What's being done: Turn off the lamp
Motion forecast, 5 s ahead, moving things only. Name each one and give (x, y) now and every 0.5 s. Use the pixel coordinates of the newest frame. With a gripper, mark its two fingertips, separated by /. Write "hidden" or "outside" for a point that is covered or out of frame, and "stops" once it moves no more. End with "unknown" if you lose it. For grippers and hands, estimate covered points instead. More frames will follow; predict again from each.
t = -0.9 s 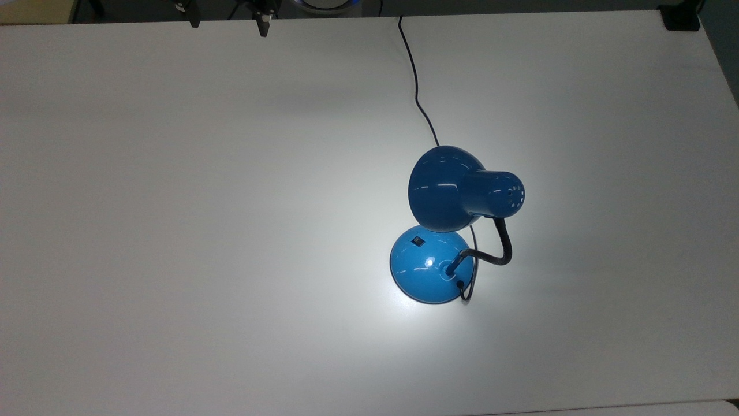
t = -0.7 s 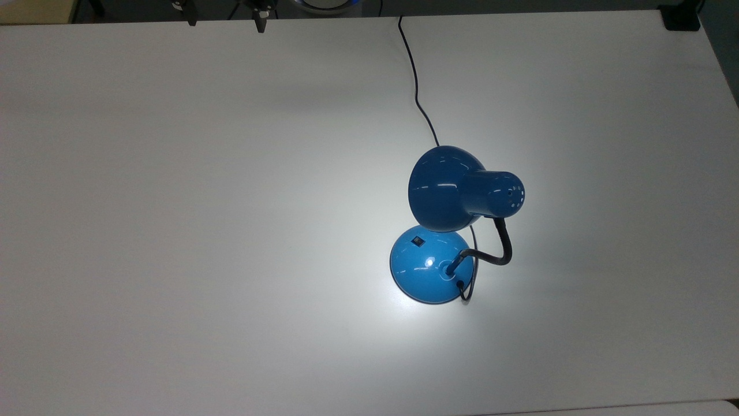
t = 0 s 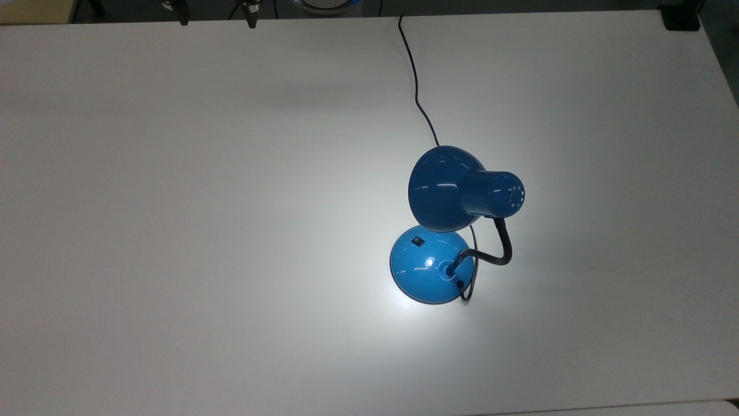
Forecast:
black robot gripper: (184, 24)/(252, 27) (186, 26)/(250, 26) (231, 44)/(244, 41) (307, 106)/(313, 105) (355, 168)/(360, 166) (383, 209)/(387, 206) (398, 231)/(403, 229) (413, 242)/(418, 240) (419, 245)/(423, 242) stops

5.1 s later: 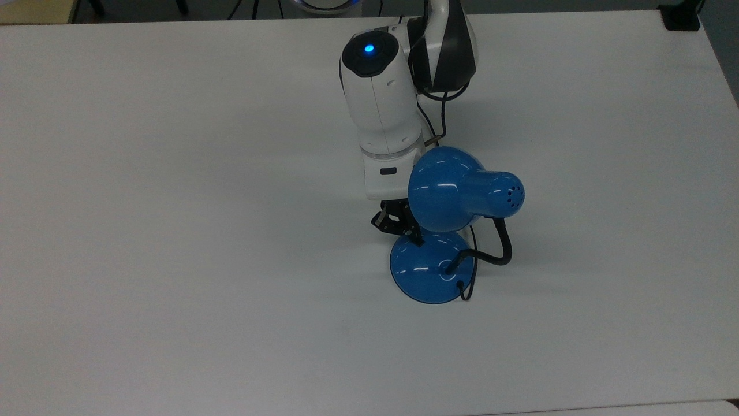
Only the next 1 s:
black robot gripper: (418, 245)/(423, 243) (386, 221)/(391, 218) (294, 111)/(306, 107)

